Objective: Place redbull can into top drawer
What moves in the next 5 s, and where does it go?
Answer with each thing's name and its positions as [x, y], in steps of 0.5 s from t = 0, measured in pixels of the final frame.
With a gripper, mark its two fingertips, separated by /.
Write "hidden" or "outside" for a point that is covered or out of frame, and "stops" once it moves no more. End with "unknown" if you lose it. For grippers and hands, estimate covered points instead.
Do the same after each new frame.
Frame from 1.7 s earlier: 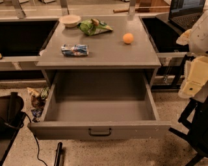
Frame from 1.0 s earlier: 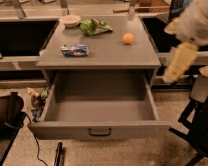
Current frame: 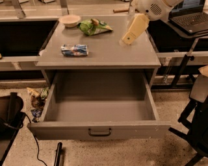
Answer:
robot gripper: [124, 45]/[121, 42] [113, 49]/[111, 47] [102, 50]/[100, 48] [92, 50]/[90, 48] [86, 52]/[84, 48] [79, 53]/[78, 49] [72, 53]/[72, 48] [69, 54]/[69, 48] [66, 57]/[67, 49] [65, 58]/[66, 49] [67, 54]/[69, 47]

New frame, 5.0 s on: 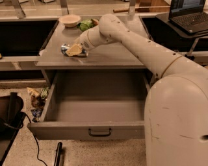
blue and silver Red Bull can: [75, 51] [75, 50] [76, 45] [78, 40] [77, 42] [73, 47] [69, 59] [70, 70] [76, 80] [85, 90] [94, 99]
robot gripper: [67, 54]/[69, 47] [68, 53]/[70, 46] [69, 47]/[72, 41] [71, 42]/[74, 35] [69, 44]/[72, 36] [65, 50]/[69, 42] [61, 63]/[65, 53] [61, 74]/[65, 65] [68, 86]/[71, 77] [77, 95]/[80, 86] [86, 103]/[89, 95]

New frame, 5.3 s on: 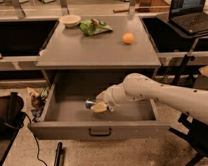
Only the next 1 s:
blue and silver Red Bull can: [99, 105] [104, 107] [108, 109]
robot gripper: [92, 109]/[95, 101] [96, 110]/[99, 102] [99, 111]/[104, 102]

